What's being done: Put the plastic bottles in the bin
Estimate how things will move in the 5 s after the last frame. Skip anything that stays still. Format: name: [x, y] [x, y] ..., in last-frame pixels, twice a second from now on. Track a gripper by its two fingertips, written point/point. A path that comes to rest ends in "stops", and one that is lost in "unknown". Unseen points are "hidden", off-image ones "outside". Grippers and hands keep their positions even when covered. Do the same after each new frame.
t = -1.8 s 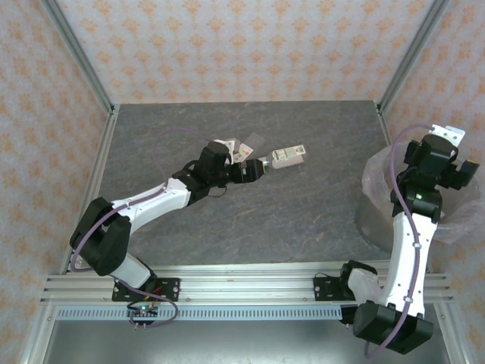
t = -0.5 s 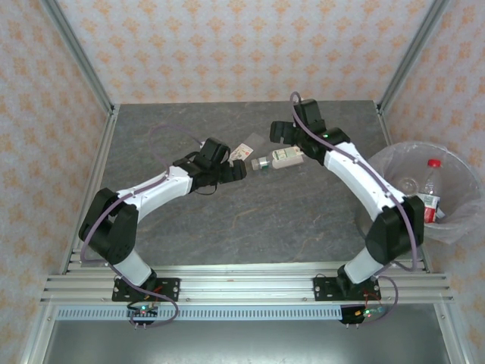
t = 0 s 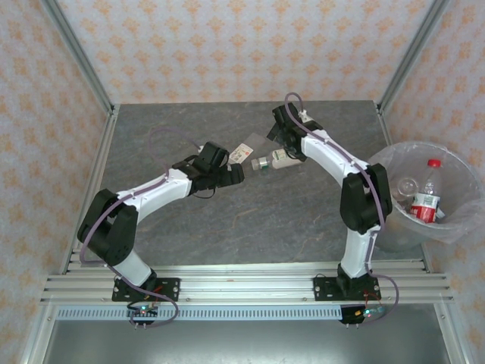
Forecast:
clear bottle with green and white label: [280, 158] [280, 158] [281, 161] [285, 164] [289, 164] [284, 154] [282, 146] [292, 143] [303, 140] [324, 137] [363, 136]
robot's left gripper: [213, 180]/[238, 174] [209, 182]/[234, 176] [207, 184]/[231, 178] [207, 184]/[232, 178] [208, 185]/[233, 178] [210, 186]/[234, 179] [212, 185]/[236, 178] [221, 172]/[244, 167] [238, 164]/[261, 169] [245, 167]/[267, 175] [243, 166]/[266, 173]
robot's right gripper: [278, 136]/[300, 150] [280, 145]/[294, 163] [278, 152]/[289, 167] [282, 156]/[291, 167] [290, 154]/[298, 166] [282, 148]/[291, 158] [274, 139]/[285, 145] [282, 132]/[295, 136] [293, 131]/[307, 135] [311, 127]/[326, 131] [353, 123]/[370, 130]

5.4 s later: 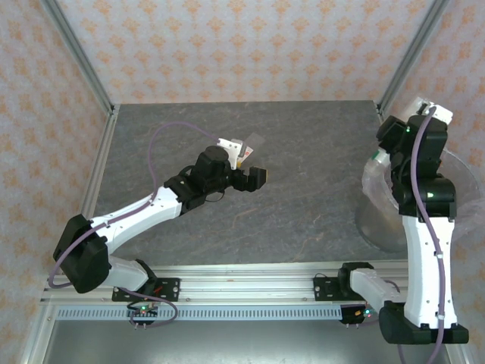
clear bottle with green and white label: [399, 136] hidden hidden hidden hidden hidden [421, 193] stops
clear bottle with orange and white label: [244, 152] [244, 152] [244, 152] [244, 152] [244, 152] [244, 152] [244, 152] [245, 151] [247, 152] [249, 151] [255, 149]
robot's left gripper: [241, 164]/[264, 171] [239, 162]/[263, 170] [236, 161]/[261, 168] [228, 162]/[255, 166] [220, 161]/[246, 161] [208, 163]/[234, 160] [213, 161]/[237, 162] [226, 160]/[247, 164] [237, 160]/[251, 165] [232, 166]/[246, 170] [242, 156]/[256, 160]
robot's right gripper: [395, 122]/[413, 132] [434, 135]/[454, 146] [414, 152]/[449, 168] [413, 149]/[447, 169] [423, 163]/[456, 181] [394, 146]/[426, 165] [349, 133]/[381, 144] [348, 134]/[380, 145] [346, 138]/[377, 149] [332, 138]/[360, 149] [315, 136]/[341, 145]

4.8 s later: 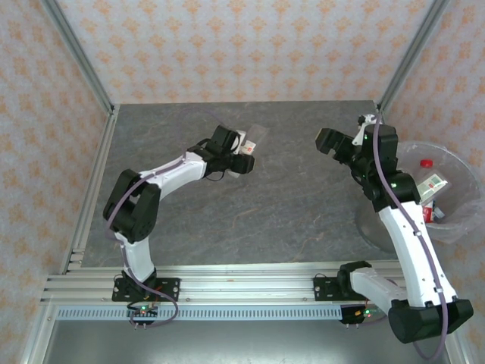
clear bottle with orange and white label: [248, 149] [267, 149] [272, 150] [274, 150] [281, 150] [291, 149] [314, 147] [353, 145] [415, 163] hidden hidden
robot's left gripper: [235, 159]/[250, 163] [254, 161]/[267, 168] [262, 160]/[274, 169] [263, 162]/[275, 171] [263, 163]/[275, 172] [254, 159]/[274, 173] [225, 148]/[249, 154] [205, 147]/[231, 145] [204, 151]/[229, 147] [203, 152]/[228, 148] [201, 154]/[226, 150]
robot's right gripper: [324, 134]/[350, 144] [292, 136]/[316, 145] [277, 130]/[293, 138] [279, 134]/[289, 139] [279, 134]/[288, 139] [297, 132]/[308, 137] [319, 130]/[332, 135] [361, 129]/[376, 136] [426, 139]/[445, 149] [440, 149]/[459, 160] [425, 164]/[441, 174]

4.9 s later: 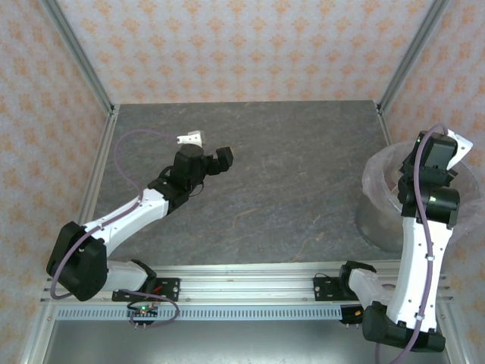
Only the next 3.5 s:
clear bottle with green and white label: hidden hidden [429, 199] [432, 204] [435, 209] stops
robot's left gripper: [201, 154]/[226, 150] [205, 153]/[230, 149] [205, 153]/[230, 149] [202, 153]/[228, 149] [157, 148]/[184, 138] [106, 182]/[131, 167] [132, 173]/[158, 166] [141, 173]/[168, 168]
robot's right gripper: [426, 160]/[442, 170] [423, 181]/[450, 204] [406, 161]/[436, 185] [404, 131]/[433, 154] [317, 123]/[348, 128] [305, 160]/[331, 158] [310, 172]/[335, 171] [315, 175]/[341, 175]

